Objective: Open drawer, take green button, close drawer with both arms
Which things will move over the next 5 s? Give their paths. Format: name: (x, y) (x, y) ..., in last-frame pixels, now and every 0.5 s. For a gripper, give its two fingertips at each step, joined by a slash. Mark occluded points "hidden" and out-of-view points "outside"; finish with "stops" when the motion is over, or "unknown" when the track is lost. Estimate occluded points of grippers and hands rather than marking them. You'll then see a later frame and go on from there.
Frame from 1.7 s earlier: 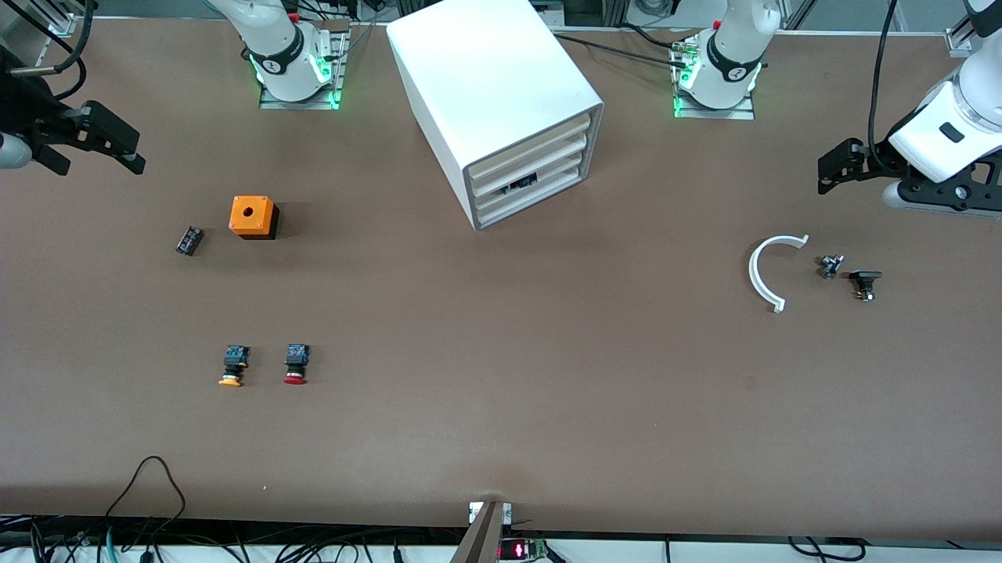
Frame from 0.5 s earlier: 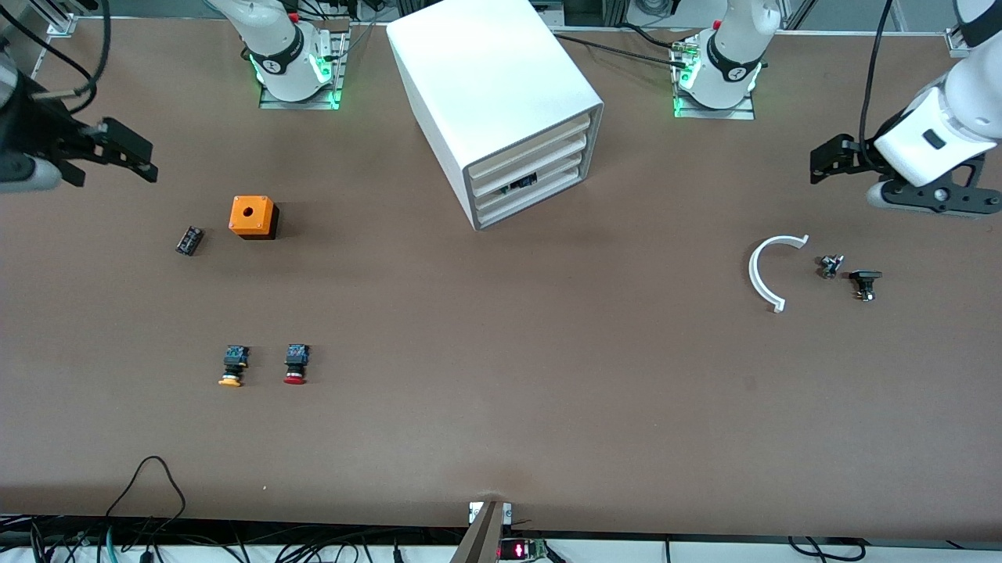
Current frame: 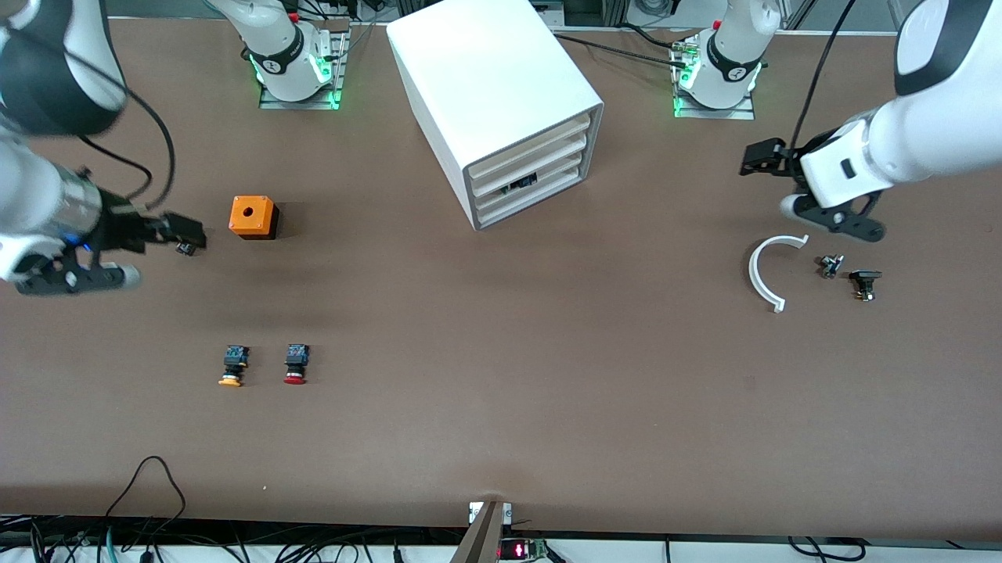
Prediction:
green push button: (518, 185) (518, 185) (518, 185) (518, 185) (518, 185) (518, 185) (518, 185) (518, 185) (529, 203) (544, 229) (553, 242)
white drawer: (523, 172) (523, 172) (523, 172) (523, 172) (523, 172) (523, 172) (523, 172) (523, 172) (530, 184) (540, 201) (545, 211)
robot's left gripper: (744, 170)/(795, 188) (683, 167)/(716, 193) (636, 180)/(654, 208) (601, 188)/(609, 211) (574, 173)/(580, 191) (565, 170)/(569, 187) (551, 166)/(554, 180) (550, 170)/(551, 174) (557, 184)/(557, 188) (579, 221)/(580, 225) (587, 235)/(589, 239)
robot's right gripper: (145, 247)/(201, 242) (191, 316)/(239, 313) (247, 340)/(291, 342) (315, 324)/(359, 332) (366, 305)/(408, 319) (408, 296)/(446, 319) (431, 305)/(462, 336) (441, 312)/(469, 346) (446, 312)/(475, 345) (470, 300)/(500, 332) (506, 274)/(535, 307)

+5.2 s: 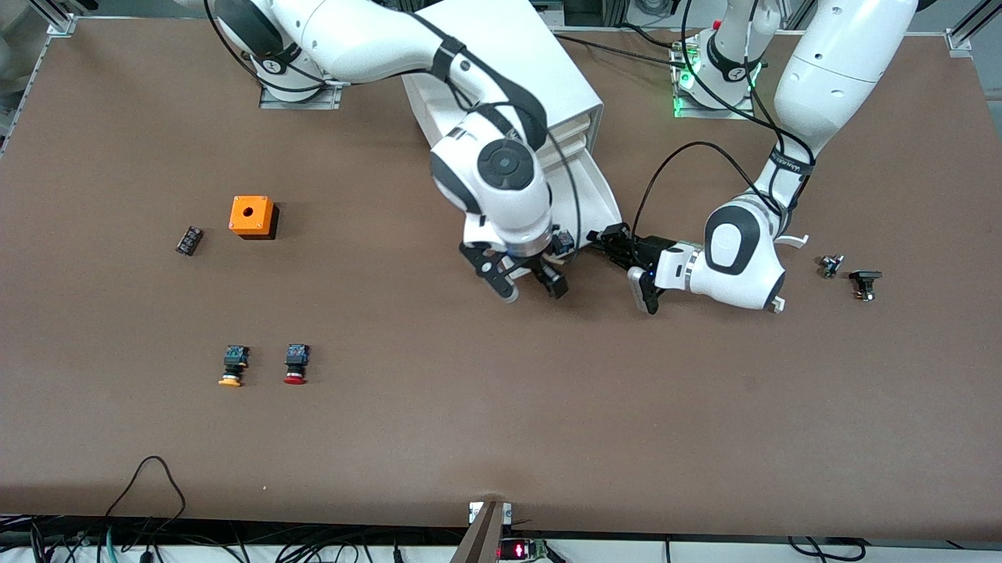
green push button: (554, 244) (554, 244) (554, 244) (554, 244) (551, 251) (520, 283) (454, 330) (397, 355) (361, 367) stops
robot's left gripper: (587, 236)/(590, 242) (600, 232)/(610, 255) (652, 226)/(665, 252) (675, 217)/(694, 240) (689, 207)/(723, 230) (679, 213)/(727, 227) (636, 251)/(687, 243) (577, 269)/(619, 253) (568, 274)/(607, 258) (556, 263)/(594, 248) (541, 242)/(579, 230)
robot's right gripper: (522, 260)/(552, 292) (548, 234)/(578, 265) (544, 229)/(572, 259) (547, 229)/(568, 251) (558, 231)/(570, 244) (525, 267)/(540, 278) (446, 325)/(464, 332) (381, 348)/(400, 349) (346, 352)/(365, 351) (330, 356)/(358, 354) (252, 369)/(294, 373)

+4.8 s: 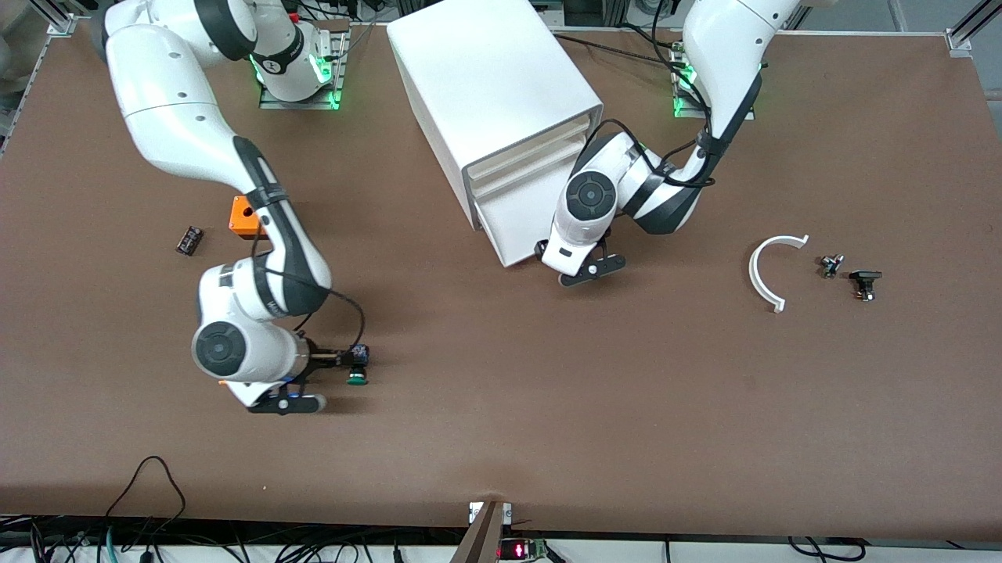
white drawer: (540, 203) (532, 189) (525, 176) stops
robot's left gripper: (549, 253)/(587, 240) (534, 228)/(573, 218) (529, 206)/(568, 197) (522, 194)/(561, 186) (520, 197)/(560, 188) (549, 220)/(593, 212) (620, 240)/(671, 240) (763, 230)/(824, 241) (829, 210)/(893, 215) (825, 196)/(889, 200) unknown
robot's right gripper: (299, 361)/(340, 362) (212, 372)/(255, 377) (164, 333)/(214, 338) (121, 246)/(179, 249) (82, 173)/(146, 171) (81, 168)/(145, 166) (69, 165)/(136, 163) (68, 162)/(135, 160) (72, 162)/(137, 160) (68, 174)/(134, 171) unknown

